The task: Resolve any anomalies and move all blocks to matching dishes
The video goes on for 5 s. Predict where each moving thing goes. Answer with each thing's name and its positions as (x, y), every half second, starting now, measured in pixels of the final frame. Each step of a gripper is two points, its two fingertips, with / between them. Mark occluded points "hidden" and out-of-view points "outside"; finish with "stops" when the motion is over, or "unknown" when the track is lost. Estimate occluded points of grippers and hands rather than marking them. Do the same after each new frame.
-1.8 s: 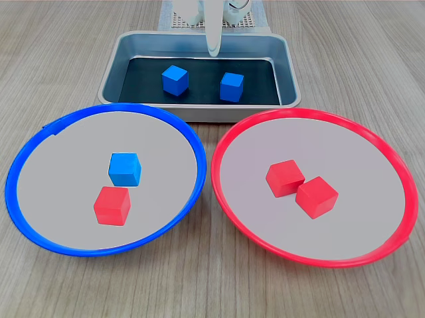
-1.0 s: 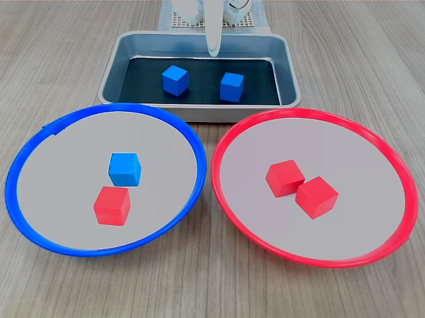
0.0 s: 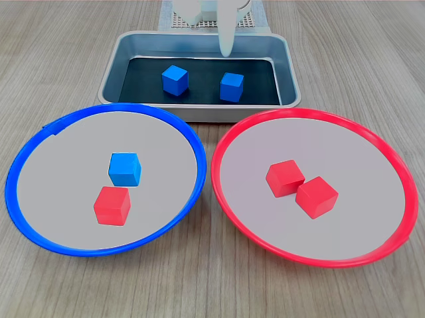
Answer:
blue cube: (232, 87) (233, 86) (212, 75) (148, 99) (104, 162) (87, 196) (87, 196) (84, 196) (78, 196) (84, 197) (88, 196)
red cube: (112, 206) (112, 206) (112, 206) (112, 206) (116, 205) (118, 203) (118, 203) (116, 203) (113, 198) (134, 192) (220, 204)
white robot gripper: (226, 53)/(226, 56) (231, 72)/(229, 87) (212, 70)/(206, 90) (149, 94)/(133, 116) (106, 125)/(89, 153) (111, 154)/(99, 187) (119, 168)/(131, 197) (110, 175)/(137, 203) (99, 180)/(121, 212) (119, 170)/(136, 201) (171, 150)/(198, 174)

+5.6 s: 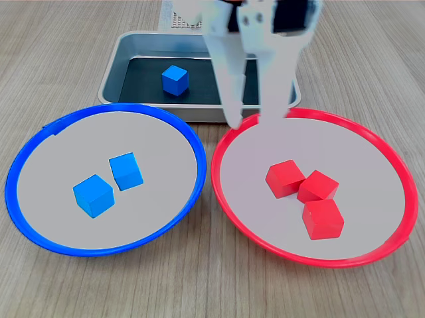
blue cube: (175, 80) (175, 80) (175, 80) (177, 78) (158, 121) (140, 164) (129, 189) stops
blue cube: (126, 172) (126, 172) (126, 172) (126, 172) (125, 168) (125, 164) stops
white robot gripper: (234, 127)/(271, 142) (151, 51)/(175, 64) (154, 72)/(187, 83) (166, 79)/(186, 91) (152, 103)/(161, 122) (138, 127)/(137, 153) (133, 118)/(125, 142) (181, 79)/(176, 85) (209, 56)/(207, 50) stops

